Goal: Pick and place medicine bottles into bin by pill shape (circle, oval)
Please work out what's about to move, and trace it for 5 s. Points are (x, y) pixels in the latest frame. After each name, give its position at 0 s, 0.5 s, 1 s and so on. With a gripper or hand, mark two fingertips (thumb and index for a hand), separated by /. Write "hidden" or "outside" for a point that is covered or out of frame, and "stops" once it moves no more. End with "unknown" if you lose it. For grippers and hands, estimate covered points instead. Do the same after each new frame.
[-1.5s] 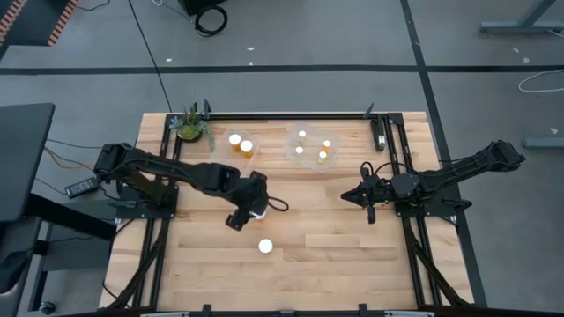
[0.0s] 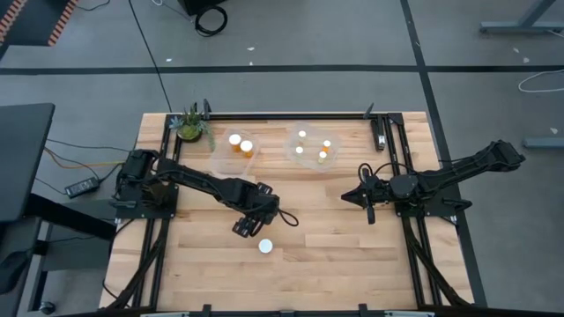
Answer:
robot's left gripper: (265, 207)/(256, 223) (263, 206)/(258, 216) (263, 198)/(258, 209) (261, 198)/(256, 208) (259, 191)/(255, 201) (262, 176)/(258, 187) (256, 158)/(253, 170) (241, 153)/(239, 164) (230, 154)/(229, 165) (223, 158)/(224, 169) (224, 157)/(225, 167)

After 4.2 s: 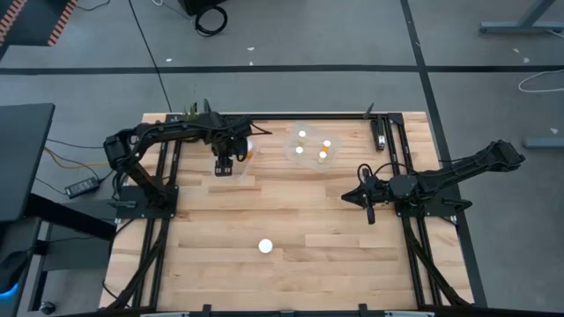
robot's left gripper: (228, 155)/(228, 165) (224, 158)/(224, 167) (224, 157)/(225, 167) (224, 157)/(225, 168) (225, 155)/(226, 170) (228, 155)/(229, 171) (234, 154)/(234, 171) (241, 156)/(239, 172) (252, 156)/(250, 171) (258, 188)/(254, 202) (262, 209)/(256, 224)

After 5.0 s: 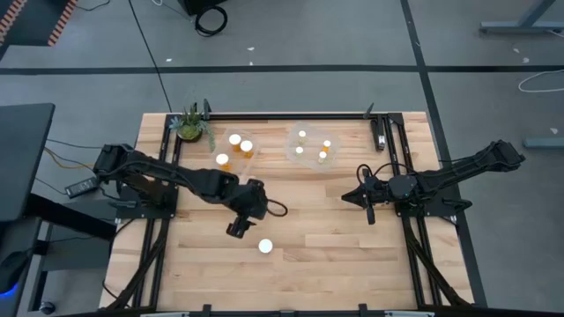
robot's left gripper: (262, 209)/(256, 224) (260, 219)/(255, 240) (266, 227)/(261, 249) (269, 231)/(262, 253) (272, 239)/(262, 260) (273, 239)/(263, 258) (273, 240)/(264, 256) (271, 239)/(264, 251) (272, 206)/(267, 219) (262, 173)/(259, 186) (246, 148)/(245, 160)

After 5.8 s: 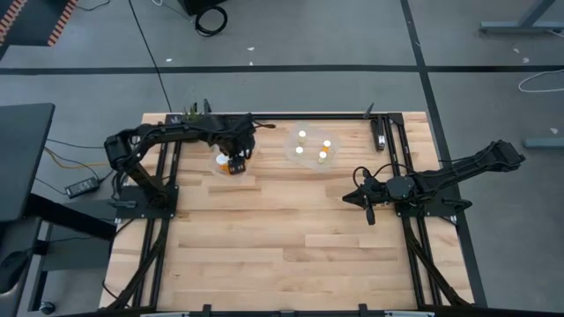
robot's left gripper: (239, 151)/(242, 162) (240, 156)/(242, 167) (239, 155)/(243, 168) (242, 148)/(245, 161) (251, 153)/(252, 164) (246, 163)/(247, 172) (239, 167)/(240, 176) (231, 169)/(231, 178) (220, 162)/(222, 171) (221, 166)/(222, 173) (221, 167)/(222, 170)

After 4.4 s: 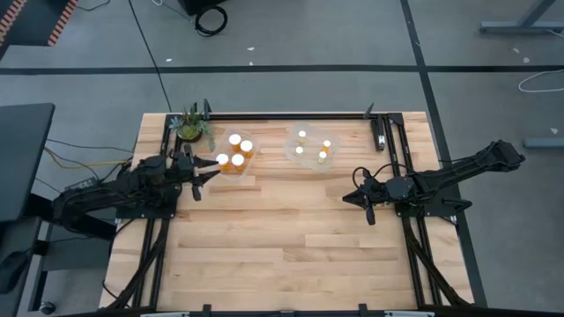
robot's left gripper: (219, 163)/(221, 170) (222, 167)/(223, 171) (221, 167)/(222, 170) (222, 175)/(223, 176) (222, 171)/(222, 172) (223, 178)/(223, 179) (225, 183)/(225, 185) stops
robot's right gripper: (343, 199)/(343, 198) (343, 199)/(343, 198) (344, 197)/(344, 195) (354, 186)/(354, 185) stops

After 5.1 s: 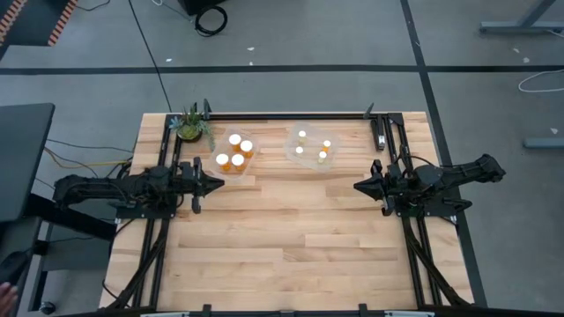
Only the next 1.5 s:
human hand: (0, 287)/(8, 284) (4, 262)/(18, 265) (6, 258)/(21, 261) (7, 258)/(21, 262)

